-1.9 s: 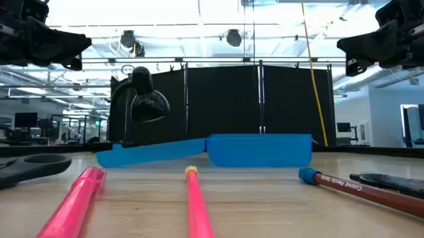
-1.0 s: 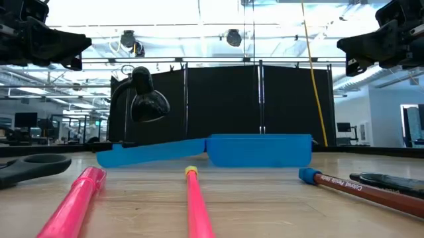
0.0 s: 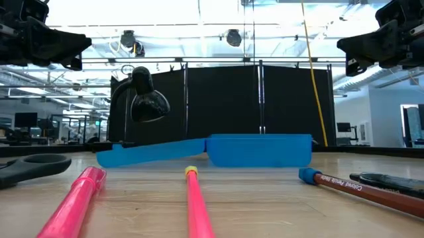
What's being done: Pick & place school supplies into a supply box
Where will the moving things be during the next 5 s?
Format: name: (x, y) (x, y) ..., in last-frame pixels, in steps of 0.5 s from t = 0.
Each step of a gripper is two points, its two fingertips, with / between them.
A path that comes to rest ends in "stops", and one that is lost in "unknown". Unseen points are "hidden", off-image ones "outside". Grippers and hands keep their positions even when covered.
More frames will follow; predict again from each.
robot's left gripper: (90, 40)/(86, 38) (90, 40)/(86, 38) (90, 40)/(86, 38) (90, 40)/(86, 38) (90, 34)/(86, 31) (93, 12)/(90, 7) (110, 8)/(110, 1) outside outside outside outside
robot's right gripper: (338, 57)/(338, 57) (338, 57)/(338, 57) (338, 57)/(338, 57) (335, 60)/(335, 60) (335, 59)/(335, 59) (335, 62)/(335, 62) (335, 57)/(335, 57) (334, 52)/(334, 52) (335, 48)/(335, 48) stops

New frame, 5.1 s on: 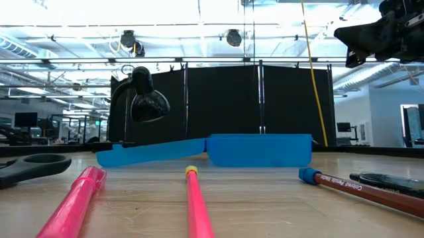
robot's left gripper: outside outside outside (78, 46)/(81, 45) (190, 56)/(190, 56) (173, 6)/(173, 6) outside outside (132, 55)/(132, 55) (132, 69)/(132, 68) (131, 80)/(131, 79)
robot's right gripper: (335, 45)/(335, 45) (335, 53)/(335, 53) (335, 52)/(335, 52) (335, 48)/(335, 48) (335, 51)/(335, 51) (334, 53)/(334, 53) (333, 60)/(333, 60) (334, 49)/(334, 49) (324, 46)/(324, 46) (272, 82)/(272, 82) (245, 103)/(245, 103)

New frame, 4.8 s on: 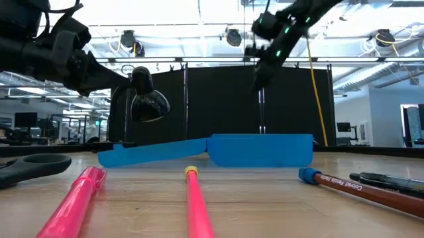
robot's left gripper: (130, 80)/(130, 79) (130, 81)/(130, 81) (130, 81)/(130, 81) (130, 82)/(130, 82) (130, 83)/(130, 83) (130, 84)/(130, 84) (129, 89)/(128, 89) (128, 90)/(128, 90) stops
robot's right gripper: (249, 94)/(249, 94) (251, 126)/(251, 126) (244, 129)/(244, 129) (239, 125)/(239, 125) (241, 129)/(241, 128) (246, 137)/(246, 135) (251, 145)/(251, 143) (257, 153)/(257, 151) (265, 159)/(265, 159) stops

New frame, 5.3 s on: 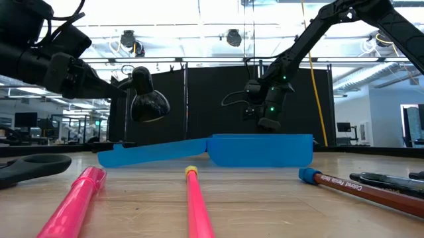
yellow pen: hidden (244, 134) (229, 102) (233, 104) (236, 106) (240, 107) (247, 104) hidden hidden hidden hidden
robot's left gripper: (128, 92)/(128, 92) (128, 93)/(128, 92) (128, 94)/(128, 93) (128, 92)/(128, 91) (126, 94)/(126, 93) (125, 95)/(125, 94) (125, 95)/(125, 93) (126, 95)/(125, 93) (126, 95)/(125, 94) (126, 95)/(125, 93) (114, 105)/(113, 103)
robot's right gripper: (260, 159)/(260, 158) (252, 132)/(252, 132) (237, 104)/(237, 105) (214, 83)/(215, 83) (225, 69)/(227, 71) (237, 113)/(239, 115) (246, 102)/(248, 103) (236, 145)/(238, 146) (225, 150)/(229, 151) (210, 129)/(223, 136) (234, 28)/(236, 34)

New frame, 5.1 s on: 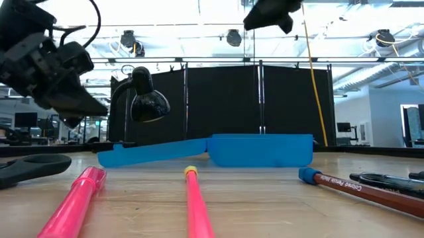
robot's left gripper: (110, 112)/(109, 110) (115, 117)/(114, 116) (117, 79)/(117, 79) (88, 59)/(88, 59) (30, 93)/(30, 93) (27, 92)/(48, 91) (42, 112)/(99, 109) (13, 124)/(56, 124) (10, 144)/(48, 145) (2, 163)/(42, 164) (23, 192)/(48, 201)
robot's right gripper: (243, 23)/(243, 26) (264, 51)/(264, 51) (288, 66)/(288, 66) (313, 58)/(313, 58) (316, 66)/(316, 66) (316, 65)/(316, 65) (316, 65)/(316, 65) (316, 67)/(316, 67) (316, 69)/(316, 69) (316, 70)/(316, 70) (317, 73)/(317, 73)

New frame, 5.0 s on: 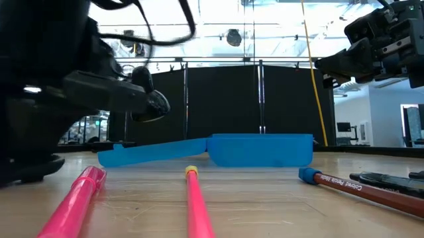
black scissors: (23, 169) (61, 167) (61, 167) (66, 168) (91, 120) (206, 63) (242, 114) (252, 115) (252, 130) hidden hidden
blue supply box with hinged lid: (213, 151) (213, 151) (213, 151) (213, 151) (222, 150) (222, 150) (223, 150) (226, 150) stops
robot's left gripper: (23, 192)/(48, 201) (83, 182)/(101, 191) (74, 197)/(97, 203) (91, 201)/(99, 204) (122, 122)/(130, 121) (225, 66)/(231, 62) (248, 118)/(253, 115) (246, 113)/(250, 111) (248, 137)/(254, 135) (247, 145)/(254, 142) (250, 124)/(272, 112)
robot's right gripper: (317, 73)/(317, 73) (317, 75)/(317, 75) (318, 79)/(318, 79) (318, 80)/(318, 80) (319, 85)/(319, 85) (318, 81)/(318, 81) (318, 80)/(318, 80) (318, 80)/(318, 80) (318, 75)/(318, 75) (317, 71)/(317, 71) (317, 75)/(317, 75)

